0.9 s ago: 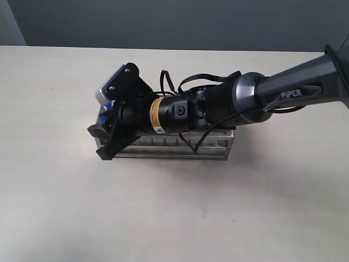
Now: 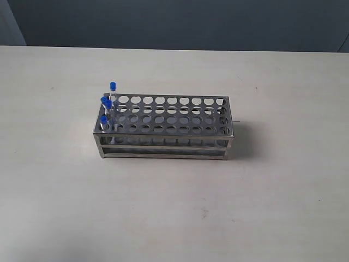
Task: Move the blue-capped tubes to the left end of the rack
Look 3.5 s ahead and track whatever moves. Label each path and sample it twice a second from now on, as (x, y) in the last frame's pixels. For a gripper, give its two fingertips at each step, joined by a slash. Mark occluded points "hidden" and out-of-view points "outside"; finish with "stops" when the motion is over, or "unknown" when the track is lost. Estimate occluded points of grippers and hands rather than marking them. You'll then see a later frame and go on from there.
robot's right gripper: outside (337, 46)/(338, 46) outside outside stops

